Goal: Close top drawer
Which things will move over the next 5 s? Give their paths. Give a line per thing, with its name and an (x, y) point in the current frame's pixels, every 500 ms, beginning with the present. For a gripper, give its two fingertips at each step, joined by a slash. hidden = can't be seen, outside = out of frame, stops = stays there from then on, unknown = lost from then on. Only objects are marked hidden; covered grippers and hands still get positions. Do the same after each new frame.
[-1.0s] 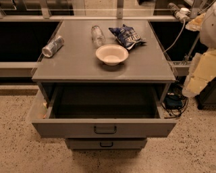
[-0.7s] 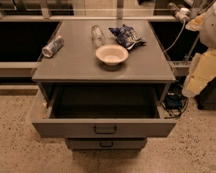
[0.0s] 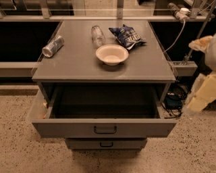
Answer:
gray drawer with black handle: (105, 112) (105, 112) (105, 112) (105, 112) (105, 112) (105, 112) (105, 112) (105, 109) (105, 105) (105, 100) (105, 96)
robot gripper with yellow fingers: (190, 45)/(187, 114) (189, 82)/(175, 140) (182, 108)/(166, 150) (174, 119)/(168, 139) (171, 130)/(172, 135) (168, 136)/(166, 141) (168, 139)/(161, 144) (160, 133)/(158, 136) (154, 124)/(153, 126) (147, 113)/(146, 116) (139, 108)/(139, 110)

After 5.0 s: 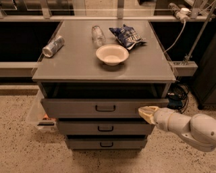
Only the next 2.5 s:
robot gripper with yellow fingers: (139, 108)/(139, 110) (138, 107)/(137, 110) (137, 106)/(136, 108) (148, 120)/(146, 123) (161, 142)/(159, 145) (162, 141)/(159, 145)

